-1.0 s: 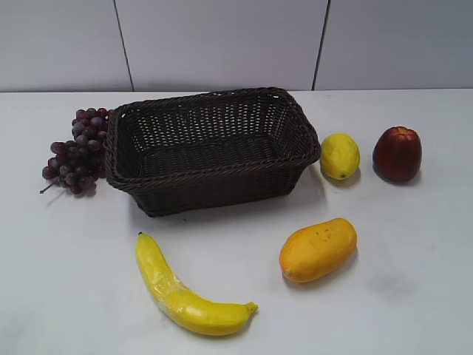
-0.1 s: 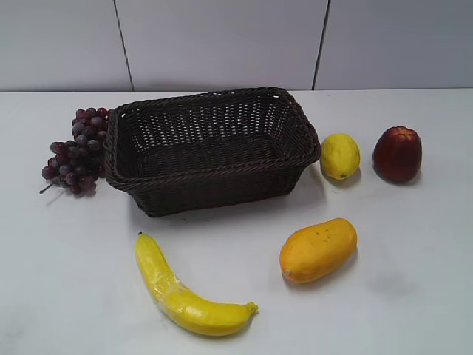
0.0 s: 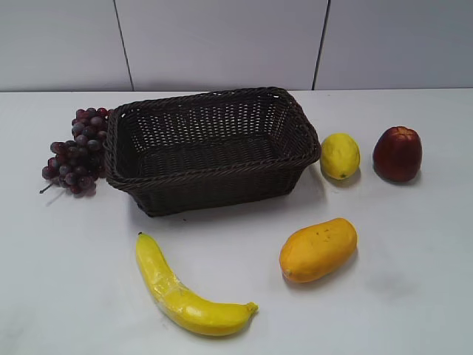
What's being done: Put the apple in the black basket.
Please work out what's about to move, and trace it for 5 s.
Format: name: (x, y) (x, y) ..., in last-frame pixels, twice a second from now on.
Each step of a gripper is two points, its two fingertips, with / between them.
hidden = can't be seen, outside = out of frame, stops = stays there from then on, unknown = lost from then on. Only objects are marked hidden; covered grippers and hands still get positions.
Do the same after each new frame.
red apple: (398, 154) (398, 154) (398, 154) (398, 154) (398, 154) (398, 154) (398, 154) (398, 154) (397, 154) (396, 154) (404, 139)
robot's right gripper: outside outside outside outside outside (459, 92)/outside (419, 85)/(460, 84) (389, 114)/(428, 111) (382, 147)/(418, 145) (383, 148)/(418, 145) (394, 134)/(431, 131)

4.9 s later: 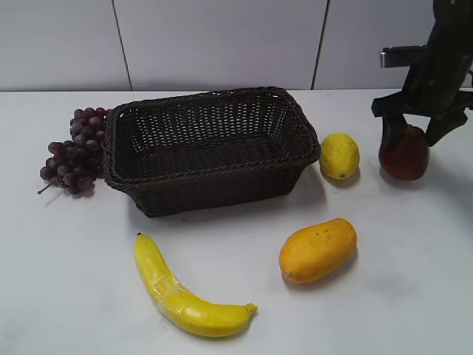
red apple: (404, 152) (402, 73) (296, 61) (237, 96) (228, 138) (224, 149) stops
robot's right gripper: (390, 144)/(427, 141) (387, 60)/(425, 55) (275, 43)/(312, 36) (222, 97)/(255, 89) (213, 136)/(244, 128) (210, 135)/(246, 124) (215, 80)/(252, 71) (340, 41)/(380, 36) (447, 70)/outside outside outside

